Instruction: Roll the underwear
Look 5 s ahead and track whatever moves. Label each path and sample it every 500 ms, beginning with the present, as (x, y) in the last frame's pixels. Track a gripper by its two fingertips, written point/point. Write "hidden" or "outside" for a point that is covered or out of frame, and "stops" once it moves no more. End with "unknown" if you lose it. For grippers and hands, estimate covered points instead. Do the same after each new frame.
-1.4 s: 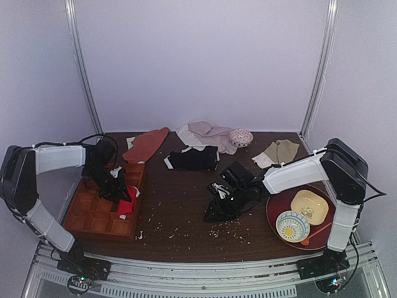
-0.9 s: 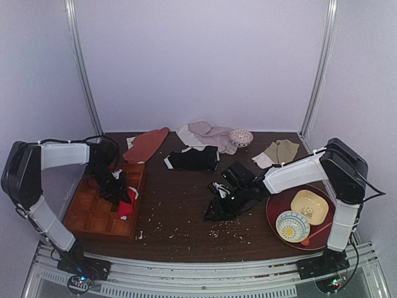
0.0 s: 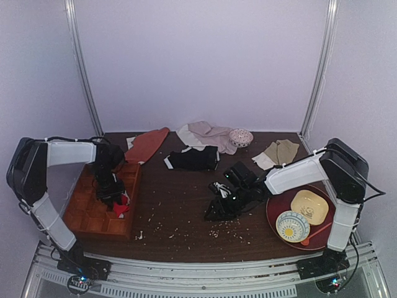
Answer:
left gripper: (112, 208)/(120, 204) (111, 209)/(123, 207) (112, 210)/(123, 207) (113, 211)/(123, 207) (113, 211)/(123, 207) (115, 212)/(127, 204) (115, 212)/(125, 204) (119, 212)/(127, 208) (119, 208)/(129, 203) (117, 201)/(128, 193) (114, 201)/(124, 196)
right gripper: (205, 220)/(208, 216) (207, 219)/(210, 215) (209, 220)/(211, 216) (210, 220)/(212, 216) (210, 220)/(212, 216) (210, 220)/(212, 216) (210, 220)/(212, 216) (210, 220)/(212, 216) (211, 219)/(213, 215) (212, 214)/(214, 211) (213, 206)/(215, 202)

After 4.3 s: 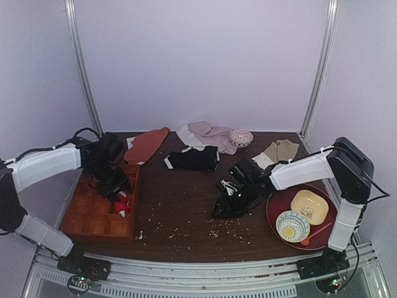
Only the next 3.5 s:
left gripper: (118, 201)/(130, 192) (115, 201)/(125, 195) (114, 201)/(122, 197) (114, 202)/(120, 200) (114, 204)/(119, 201) (114, 204)/(119, 201) (102, 195)/(118, 183) (94, 187)/(117, 172)
right gripper: (212, 218)/(214, 214) (213, 209)/(215, 205) (214, 205)/(216, 201) (215, 206)/(217, 203) (216, 207)/(218, 203) (218, 206)/(219, 203) (219, 196)/(218, 192) (225, 188)/(218, 181)

